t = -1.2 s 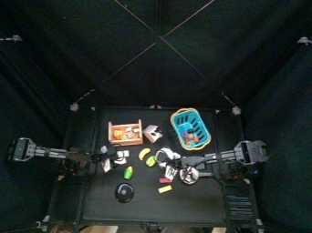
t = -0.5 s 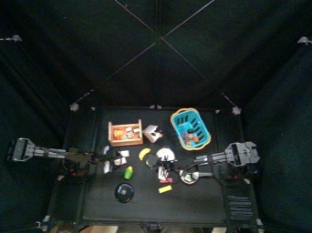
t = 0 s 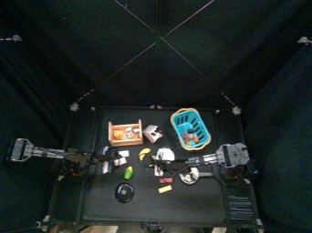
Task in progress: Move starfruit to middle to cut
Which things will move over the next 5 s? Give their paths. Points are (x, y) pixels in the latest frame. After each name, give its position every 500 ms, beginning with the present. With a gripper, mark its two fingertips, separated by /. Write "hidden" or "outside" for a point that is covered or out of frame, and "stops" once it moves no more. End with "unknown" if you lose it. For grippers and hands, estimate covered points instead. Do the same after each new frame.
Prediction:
green toy starfruit: (151, 161) (151, 161) (151, 161) (150, 162) (147, 164) (144, 166) (142, 170) (146, 175) (152, 176) (154, 178) (154, 179)
robot's right gripper: (152, 165)/(153, 155) (149, 167)/(150, 156) (149, 170)/(148, 159) (148, 167)/(148, 159) (146, 167)/(146, 158) (143, 171)/(145, 163) (140, 172)/(145, 165) (143, 177)/(149, 173) (148, 178)/(155, 178) (150, 180)/(157, 181) (150, 181)/(157, 182)

